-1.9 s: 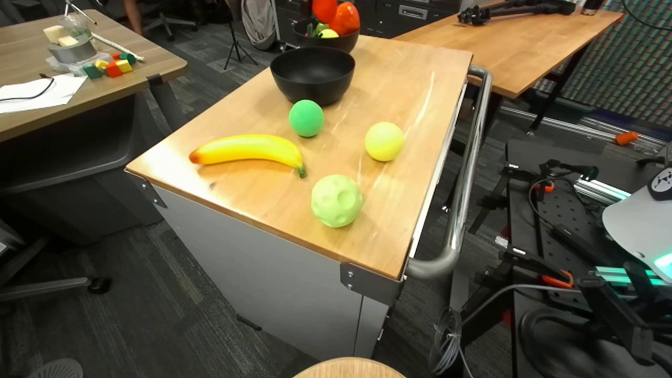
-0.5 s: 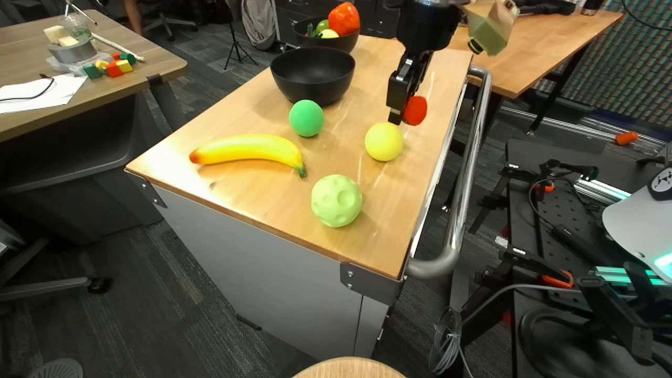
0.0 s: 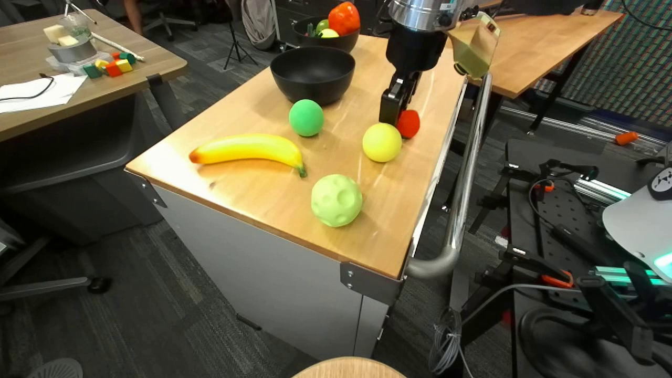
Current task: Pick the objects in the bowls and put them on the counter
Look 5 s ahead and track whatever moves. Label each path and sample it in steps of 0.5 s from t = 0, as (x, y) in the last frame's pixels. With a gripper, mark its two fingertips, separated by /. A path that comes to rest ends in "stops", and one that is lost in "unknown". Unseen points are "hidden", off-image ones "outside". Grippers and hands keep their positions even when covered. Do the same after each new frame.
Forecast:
gripper: (396, 122)/(387, 137) (386, 78)/(370, 104) (431, 32)/(417, 59) (402, 10)/(381, 37) outside outside outside/(346, 3) outside/(337, 10) outside/(335, 13) (357, 12)/(335, 25) (352, 21)/(334, 33)

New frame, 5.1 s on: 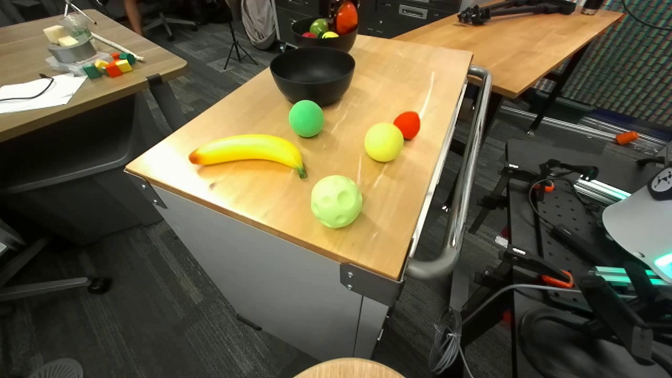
red tomato: (344, 17) (337, 5) hidden hidden (402, 41) (381, 35) (393, 35) (401, 37) (396, 36) stops
gripper: (351, 20)/(333, 33) outside/(325, 11) outside (404, 18)/(385, 40) (411, 31)/(392, 54) (415, 33)/(394, 58) (410, 2)/(386, 27) outside outside (343, 13)/(311, 15) (346, 25)/(315, 26)

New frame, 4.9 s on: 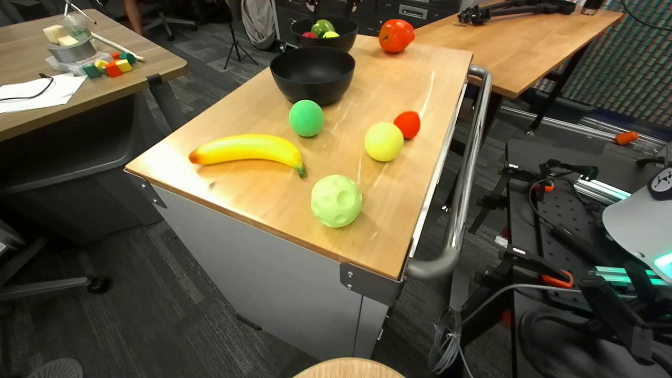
red radish with green leaves: (311, 39) (311, 39) (311, 37) (314, 26) (318, 11) (336, 7) (377, 32) (390, 59) (391, 73) (393, 81) (394, 86)
yellow ball: (331, 41) (331, 41) (331, 40) hidden hidden hidden (397, 19) (411, 49) (412, 66) (414, 73) (416, 76)
gripper: (345, 23)/(314, 25) (345, 38)/(319, 39) (338, 41)/(322, 42) (334, 19)/(319, 19) outside outside (411, 12)/(394, 14) (418, 44)/(402, 48) (424, 64)/(403, 70) (426, 34)/(394, 46) outside

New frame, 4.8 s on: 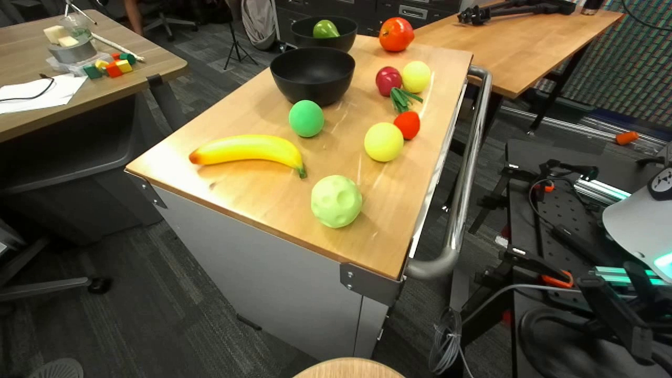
green avocado: (326, 33) (326, 33) (326, 33) (326, 33) (326, 33) (325, 33) (325, 33) (324, 33) (323, 33) (318, 19) hidden
gripper: outside outside outside outside (334, 7)/(304, 11) (333, 23)/(304, 29) (337, 29)/(311, 39) (337, 37)/(312, 50) (331, 48)/(317, 55) (325, 35)/(313, 40) outside

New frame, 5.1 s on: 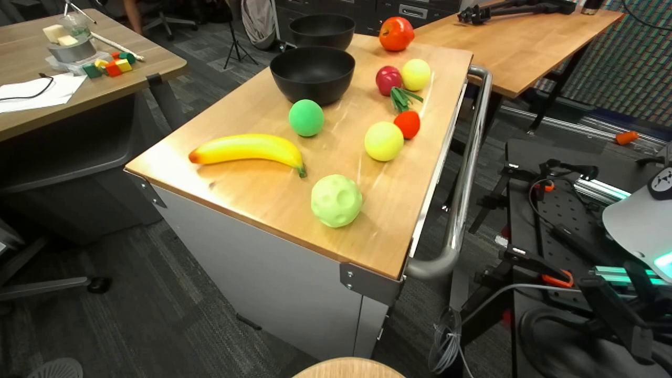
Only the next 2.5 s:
green avocado: hidden hidden (415, 18) (424, 43) (435, 62) (437, 62)
gripper: outside (397, 7)/(383, 11) (432, 28)/(419, 34) (438, 59)/(428, 66) (449, 55)/(434, 69) (458, 12)/(437, 27)

